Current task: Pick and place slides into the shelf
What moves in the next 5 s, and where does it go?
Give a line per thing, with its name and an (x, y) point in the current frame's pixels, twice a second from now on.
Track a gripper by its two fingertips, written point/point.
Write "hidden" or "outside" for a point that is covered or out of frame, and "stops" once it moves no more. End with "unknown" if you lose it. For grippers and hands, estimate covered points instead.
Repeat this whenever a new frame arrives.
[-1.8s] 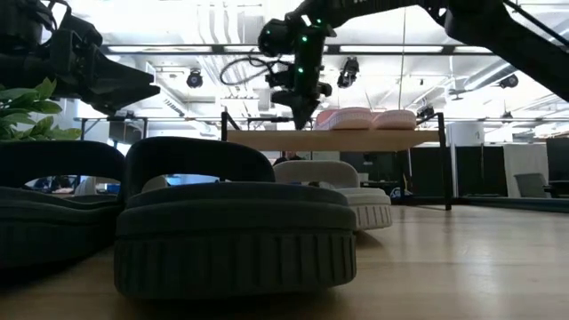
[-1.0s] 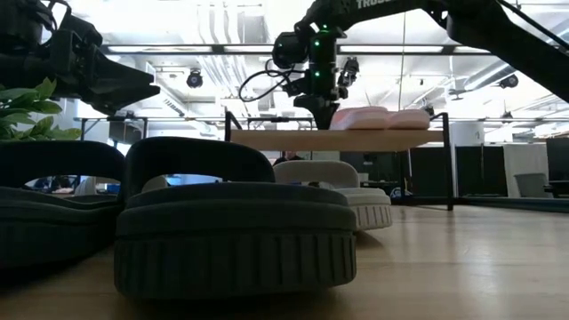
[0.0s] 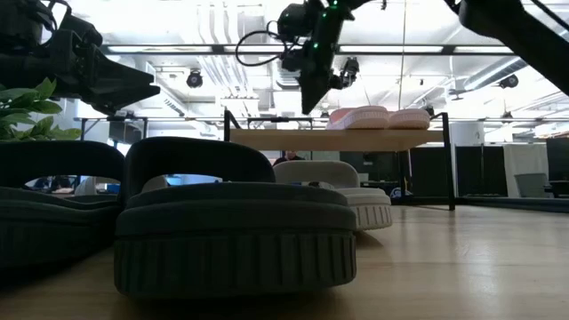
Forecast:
robot's right gripper: (305, 113)/(305, 113) (336, 84)/(336, 84) (414, 97)/(414, 97) (414, 108)/(414, 108) (419, 120)/(419, 120) (419, 114)/(419, 114) (423, 110)/(423, 110) (405, 90)/(405, 90) (370, 101)/(370, 101) (360, 105)/(360, 105) (360, 107)/(360, 107)

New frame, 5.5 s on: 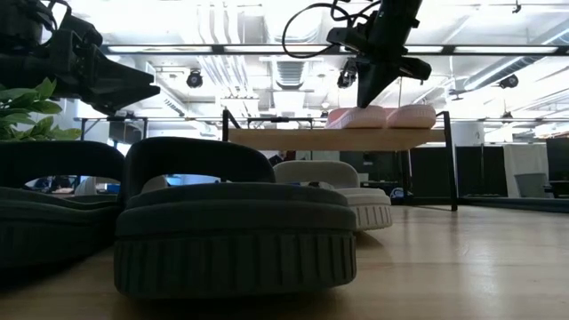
robot's left gripper: (155, 93)/(150, 84) (155, 93)/(150, 84) (155, 93)/(149, 84) (152, 43)/(143, 19) outside outside outside outside outside outside outside
robot's right gripper: (360, 107)/(360, 107) (337, 45)/(337, 45) outside outside outside outside outside outside (411, 14)/(411, 14) (422, 23)/(422, 23) (423, 24)/(423, 24)

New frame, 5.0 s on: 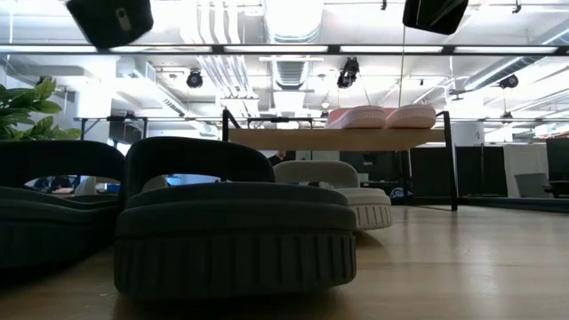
black slide sandal: (233, 220) (233, 220) (233, 220) (233, 220) (233, 220) (233, 220) (233, 220) (233, 221) (234, 223) (229, 223) (216, 221)
robot's left gripper: outside (52, 50)/outside (68, 95)/(35, 76) (64, 105)/(24, 99) (42, 46)/(11, 9) outside outside (46, 18)/outside (48, 20)/outside (47, 34)/(18, 3) (47, 32)/(17, 1)
robot's right gripper: (423, 24)/(423, 24) (419, 29)/(419, 29) (414, 35)/(414, 35) (424, 54)/(424, 54) (404, 41)/(404, 42) (343, 31)/(343, 31) (256, 26)/(270, 61) (228, 103)/(242, 110) (212, 136)/(227, 131) (209, 118)/(225, 117) (222, 167)/(234, 157)

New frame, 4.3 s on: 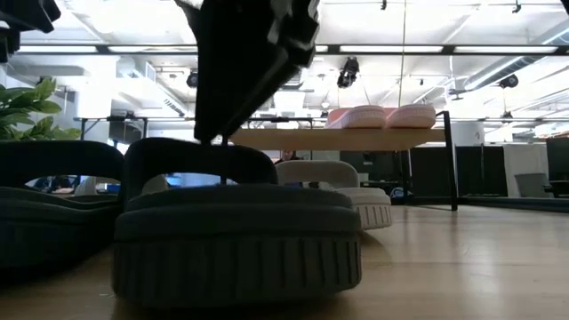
black slide sandal: (234, 224) (221, 222) (209, 220) (208, 153) (210, 70) (229, 17) (265, 18) (282, 40) (291, 65) (295, 84) (300, 104)
robot's left gripper: (47, 27)/outside (47, 32)/(17, 1) (47, 32)/(17, 1) (47, 32)/(18, 1) (47, 32)/(18, 1) (57, 33)/(30, 5) (69, 32)/(46, 6) (100, 20)/outside (104, 23)/outside (105, 32)/(100, 10) (108, 30)/(105, 8)
robot's right gripper: (211, 134)/(226, 131) (225, 152)/(237, 145) (206, 157)/(217, 146) (204, 160)/(206, 159) (193, 87)/(194, 87) outside (288, 14)/(289, 14) (301, 49)/(301, 49) (301, 67)/(301, 66) (298, 78)/(298, 77) (301, 107)/(301, 107)

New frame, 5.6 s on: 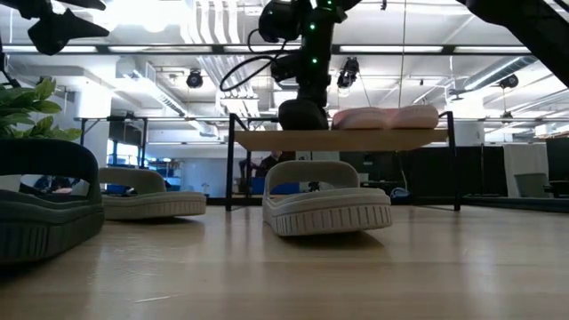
black slide sandal: (303, 115) (316, 115) (319, 116) (319, 116) (320, 116) (315, 116) (309, 115) (309, 115) (312, 117) (316, 118) (318, 119)
robot's right gripper: (311, 116)/(311, 115) (320, 116)/(320, 113) (323, 114)/(324, 108) (317, 95)/(321, 92) (283, 102)/(284, 102) (288, 114)/(288, 114) (301, 119)/(301, 119) (312, 123)/(312, 123) (319, 123)/(319, 123) (308, 109)/(309, 109) (266, 107)/(266, 107)

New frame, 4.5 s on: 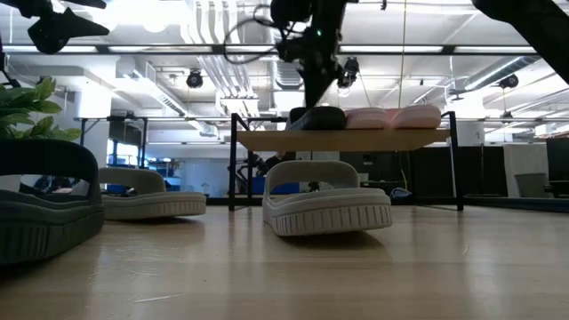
robot's left gripper: (109, 28)/(106, 6) (109, 28)/(106, 6) (109, 28)/(106, 6) (109, 28)/(106, 6) (109, 28)/(106, 6) (106, 30)/(101, 8) (73, 67)/(61, 40) (69, 65)/(56, 35) outside (36, 4)/outside (110, 68)/(92, 26)
robot's right gripper: (308, 109)/(309, 109) (266, 107)/(266, 107) (279, 130)/(279, 130) (287, 132)/(287, 132) (251, 78)/(251, 78) (245, 42)/(246, 46) (194, 28)/(207, 48) (152, 73)/(178, 90) outside/(195, 36) outside outside

